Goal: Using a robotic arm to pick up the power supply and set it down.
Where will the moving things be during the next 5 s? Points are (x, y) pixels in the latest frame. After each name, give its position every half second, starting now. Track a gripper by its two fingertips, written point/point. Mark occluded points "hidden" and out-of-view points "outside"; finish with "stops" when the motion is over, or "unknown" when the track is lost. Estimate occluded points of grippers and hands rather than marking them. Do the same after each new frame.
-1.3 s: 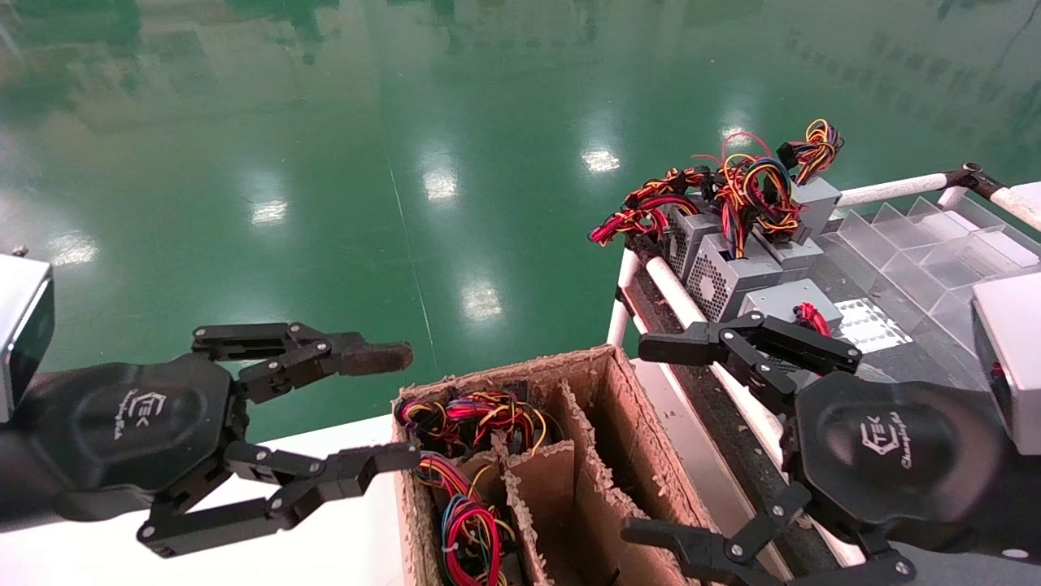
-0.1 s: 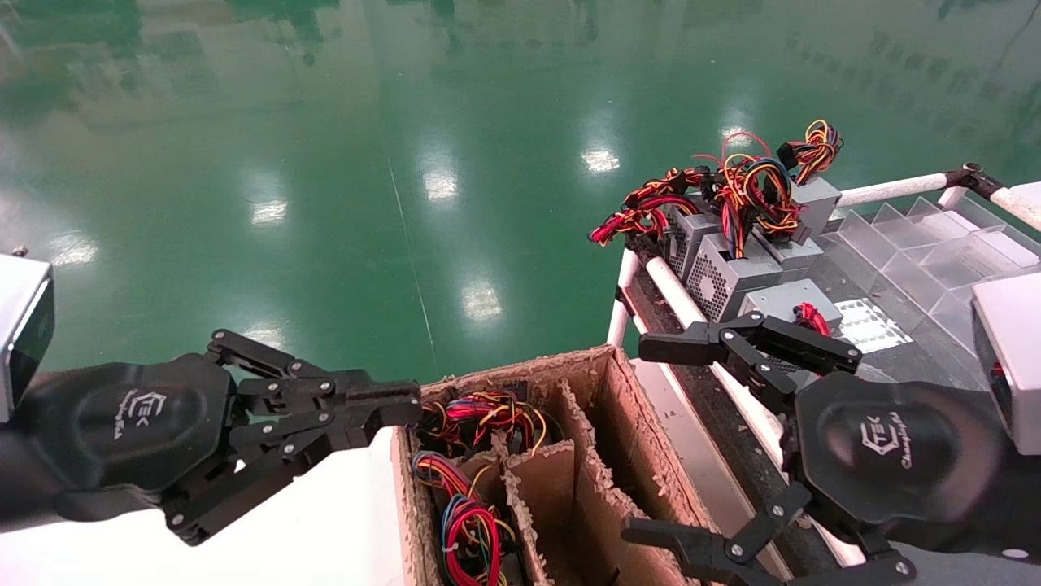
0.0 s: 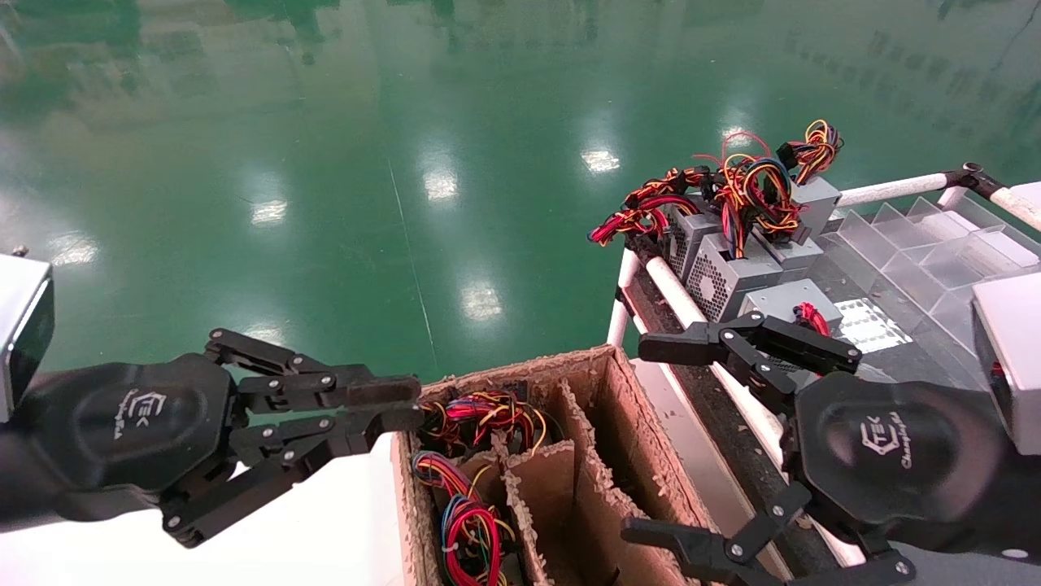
gray power supply with colored cables: (485, 563) (485, 563) (485, 563) (485, 563) (483, 565) (479, 566) (479, 568) (484, 569) (496, 557) (516, 509) (585, 333)
robot's left gripper: (423, 407)/(422, 393) (420, 429)/(418, 374) (405, 469)/(404, 343) (390, 493)/(392, 329) stops
robot's right gripper: (628, 527)/(638, 381) (609, 521)/(623, 392) (561, 556)/(579, 443) outside/(509, 523) outside/(490, 545) outside/(473, 544) outside/(455, 552) (453, 566)/(455, 555) (466, 529)/(467, 523) (477, 425)/(479, 418) (562, 193)/(565, 187)

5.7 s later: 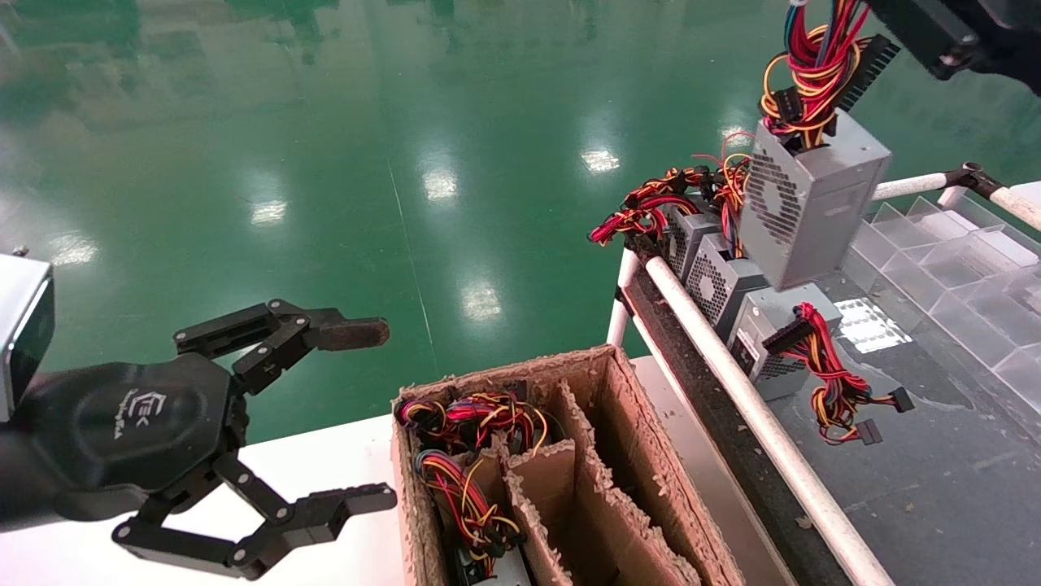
gray power supply with colored cables: (812, 166) (706, 197) (823, 88) (951, 124) (920, 204) (851, 210) (836, 216) (822, 222) (813, 226) stops
robot's right gripper: outside outside outside outside (962, 42)/(967, 38) (862, 76)/(867, 73) (843, 86)/(847, 83) (829, 115)/(839, 108) (831, 131)/(860, 110) (851, 41)/(913, 0) (820, 68)/(885, 14)

